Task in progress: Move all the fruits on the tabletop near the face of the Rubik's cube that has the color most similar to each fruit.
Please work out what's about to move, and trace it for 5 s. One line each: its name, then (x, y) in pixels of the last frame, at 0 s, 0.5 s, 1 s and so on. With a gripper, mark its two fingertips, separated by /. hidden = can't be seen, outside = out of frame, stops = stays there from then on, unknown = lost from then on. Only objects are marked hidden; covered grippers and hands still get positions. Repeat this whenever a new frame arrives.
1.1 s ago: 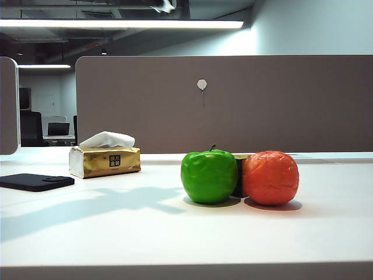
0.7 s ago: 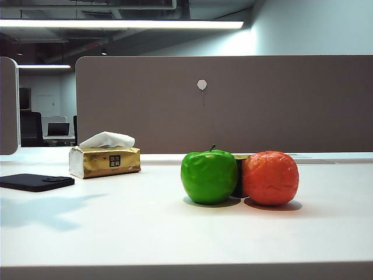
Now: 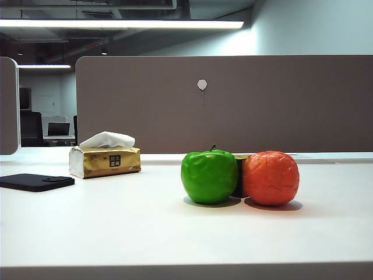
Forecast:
robot's right gripper: outside outside outside (337, 3)/(337, 3) outside outside outside outside outside outside outside

